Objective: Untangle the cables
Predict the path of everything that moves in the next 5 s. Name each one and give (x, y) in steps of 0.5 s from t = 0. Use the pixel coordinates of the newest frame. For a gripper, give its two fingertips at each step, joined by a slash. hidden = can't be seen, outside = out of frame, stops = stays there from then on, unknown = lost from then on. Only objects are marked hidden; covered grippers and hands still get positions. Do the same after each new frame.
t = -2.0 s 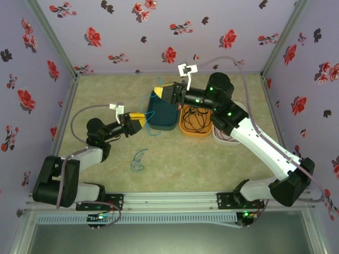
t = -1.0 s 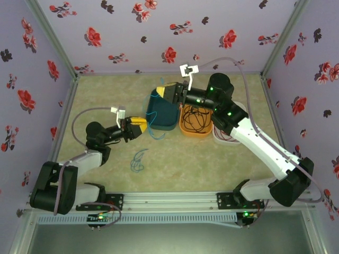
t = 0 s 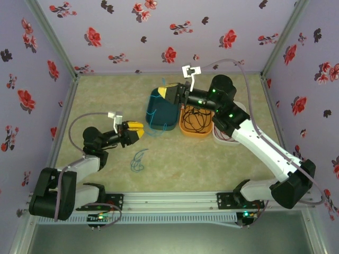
blue cable: (154, 113) (153, 113) (153, 113) (153, 113) (152, 112) (153, 111) (162, 109) (174, 108) (199, 106) (224, 104) (215, 113)
robot's left gripper: (143, 125)/(144, 130) (141, 123)/(143, 129) (139, 122)/(141, 128) (144, 120)/(146, 127) (148, 117)/(150, 123) (148, 114)/(148, 115) (130, 114)/(130, 114) (121, 115)/(121, 115) (110, 120)/(113, 119) (102, 121)/(110, 116) (124, 113)/(138, 119)
robot's right gripper: (160, 89)/(160, 89) (162, 90)/(162, 90) (163, 90)/(163, 90) (162, 90)/(162, 90) (161, 89)/(161, 89) (163, 90)/(163, 90) (208, 87)/(208, 87) (221, 91)/(222, 91) (228, 90)/(228, 90) (237, 91)/(238, 91) (220, 86)/(220, 86)

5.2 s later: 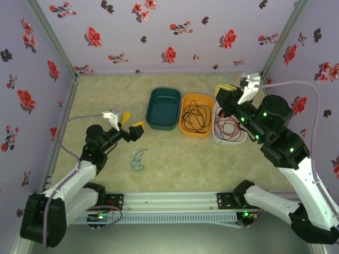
blue cable: (212, 116) (203, 109) (189, 98) (175, 87) (169, 96) (167, 106) (167, 108) stops
robot's left gripper: (131, 114)/(144, 122) (143, 113)/(155, 123) (130, 115)/(146, 119) (120, 123)/(138, 124) (118, 127)/(136, 127) (118, 128)/(136, 127) (118, 132)/(135, 130) (120, 140)/(137, 138) (132, 146)/(142, 146) (143, 147)/(151, 149) (144, 150)/(144, 150)
robot's right gripper: (218, 86)/(219, 86) (215, 81)/(215, 80) (199, 64)/(200, 64) (184, 55)/(184, 55) (172, 71)/(173, 71) (167, 95)/(168, 95) (162, 105)/(171, 105) (166, 92)/(181, 90) (171, 96)/(190, 94) (182, 99)/(201, 98) (184, 99)/(204, 99)

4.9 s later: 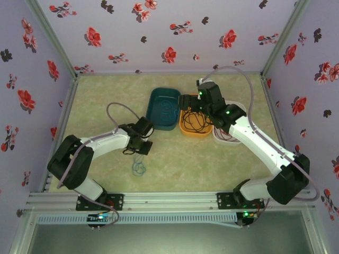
blue cable: (139, 166) (142, 153) (140, 144) (141, 143) (142, 143) (141, 135) (144, 128) (149, 111) (147, 91) (149, 86) (156, 87)
robot's left gripper: (144, 150)/(144, 150) (143, 137)/(143, 137) (135, 129)/(135, 129) (136, 128)/(136, 128) (139, 127)/(139, 127) (134, 118)/(134, 118) (128, 110)/(128, 110) (111, 75)/(111, 75) (133, 49)/(133, 49) (141, 38)/(141, 38) (149, 41)/(149, 41)
robot's right gripper: (184, 99)/(203, 99) (183, 104)/(202, 104) (153, 128)/(169, 124) (142, 138)/(154, 133) (141, 136)/(147, 134) (156, 131)/(162, 131) (162, 131)/(168, 131) (169, 134)/(180, 134) (176, 132)/(194, 129) (202, 123)/(223, 123) (209, 121)/(231, 122)

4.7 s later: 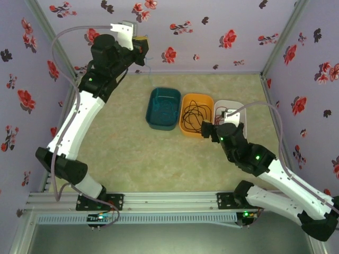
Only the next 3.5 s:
blue cable: (153, 87) (158, 87) (158, 100) (160, 108) (160, 110) stops
robot's left gripper: (146, 39)/(146, 39) (149, 42)/(149, 42) (153, 58)/(153, 58) (160, 80)/(160, 80) (158, 95)/(171, 97) (120, 103)/(139, 104) (87, 126)/(107, 123) (92, 126)/(110, 124)
robot's right gripper: (207, 121)/(230, 122) (208, 121)/(230, 122) (209, 121)/(231, 122) (210, 120)/(232, 122) (215, 121)/(237, 124) (229, 126)/(250, 132) (242, 123)/(262, 130) (238, 121)/(257, 127)

